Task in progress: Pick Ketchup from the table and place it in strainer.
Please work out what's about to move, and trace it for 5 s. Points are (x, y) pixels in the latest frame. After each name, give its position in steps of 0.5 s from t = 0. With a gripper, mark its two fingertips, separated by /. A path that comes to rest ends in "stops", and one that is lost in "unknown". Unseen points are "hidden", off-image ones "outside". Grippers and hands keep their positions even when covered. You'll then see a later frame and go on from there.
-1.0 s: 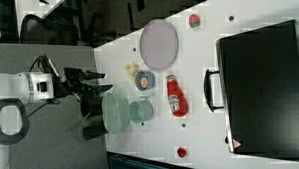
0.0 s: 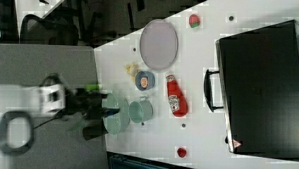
red ketchup bottle: (177, 97) (177, 97) (177, 97) (176, 97) (174, 96) (172, 95) (149, 101) (122, 108) (95, 115) (105, 116) (115, 117)
robot gripper: (120, 110)/(108, 96) (140, 104)/(130, 94) (160, 99)/(152, 92) (178, 94)/(172, 91) (178, 96)/(172, 93) (178, 99)/(173, 95) (154, 105)/(150, 102) (127, 113)/(123, 110) (100, 120)/(97, 118) (99, 120)/(96, 115) (99, 121)/(95, 112)

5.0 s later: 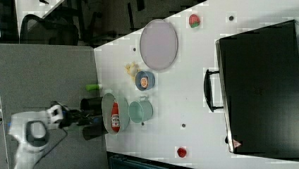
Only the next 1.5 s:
robot gripper: (99, 121)/(95, 112) (93, 114)/(86, 101) (101, 115)/(94, 98) (110, 117)/(102, 96)

